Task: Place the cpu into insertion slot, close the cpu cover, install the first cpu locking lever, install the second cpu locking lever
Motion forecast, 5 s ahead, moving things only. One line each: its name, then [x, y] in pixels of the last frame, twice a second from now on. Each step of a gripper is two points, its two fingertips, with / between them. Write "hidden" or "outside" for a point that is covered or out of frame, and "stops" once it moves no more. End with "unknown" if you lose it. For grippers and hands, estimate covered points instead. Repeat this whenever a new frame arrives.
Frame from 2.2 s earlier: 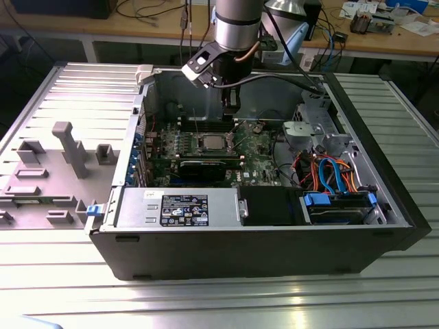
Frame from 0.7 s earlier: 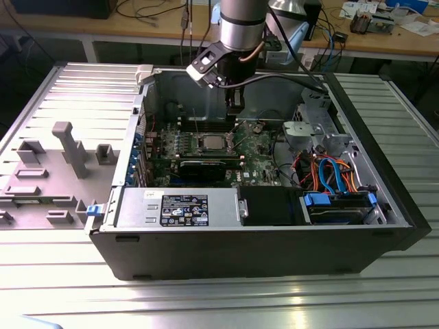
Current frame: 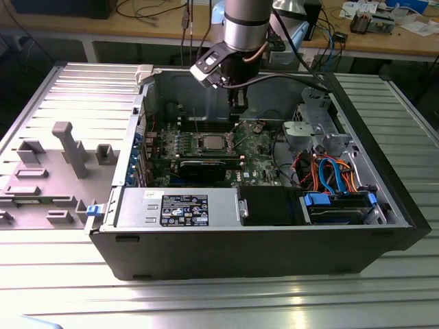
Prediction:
gripper: [232, 121]/[232, 120] [234, 121]/[234, 120] [237, 121]/[237, 121] [239, 121]/[239, 121] [240, 121]/[240, 121] [244, 121]/[244, 121] [249, 122]/[249, 122] stops

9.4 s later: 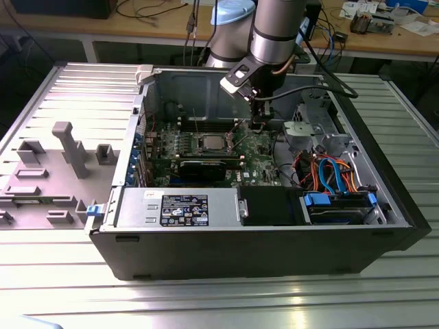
gripper: [254, 128]/[254, 128] [252, 128]/[252, 128] [251, 128]/[251, 128] [247, 128]/[247, 128] [246, 128]/[246, 128] [245, 128]/[245, 128] stops

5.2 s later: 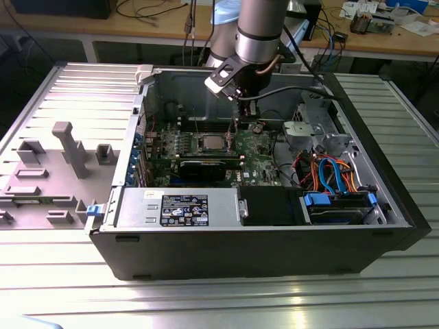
metal CPU socket cover: [230, 133] [229, 133] [228, 133] [220, 138] [215, 141] stops
wire CPU locking lever: [233, 137] [232, 137] [231, 136] [230, 136] [229, 136] [229, 136] [227, 136] [225, 136] stops
gripper: [242, 128]/[242, 128] [241, 128]/[241, 128] [239, 128]/[239, 128] [238, 128]/[238, 128] [237, 129]/[237, 128] [237, 129]/[236, 129] [234, 129]/[234, 129] [229, 129]/[229, 129] [226, 129]/[226, 129] stops

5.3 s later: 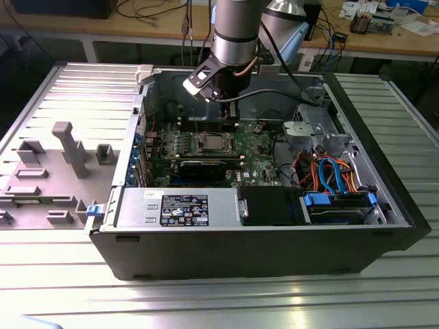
wire CPU locking lever: [222, 137] [221, 139] [219, 140] [217, 142] [216, 144] [214, 146] stops
gripper: [225, 129]/[225, 129] [224, 130]/[224, 129] [219, 132]/[219, 131] [213, 134]/[213, 134] [209, 135]/[209, 135] [206, 138]/[206, 137] [205, 140]/[205, 140] [205, 142]/[205, 142] [205, 142]/[205, 141] [206, 141]/[206, 140] [210, 141]/[210, 141]

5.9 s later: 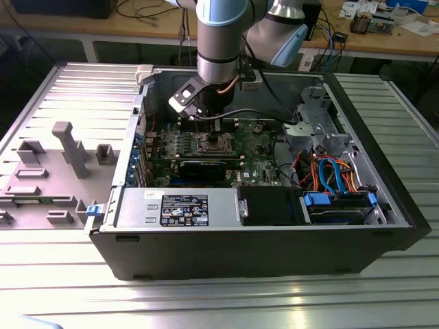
gripper: [212, 141]/[212, 141] [212, 141]/[212, 141] [212, 140]/[212, 140] [213, 137]/[213, 137] [213, 134]/[213, 134] [213, 130]/[213, 130] stops

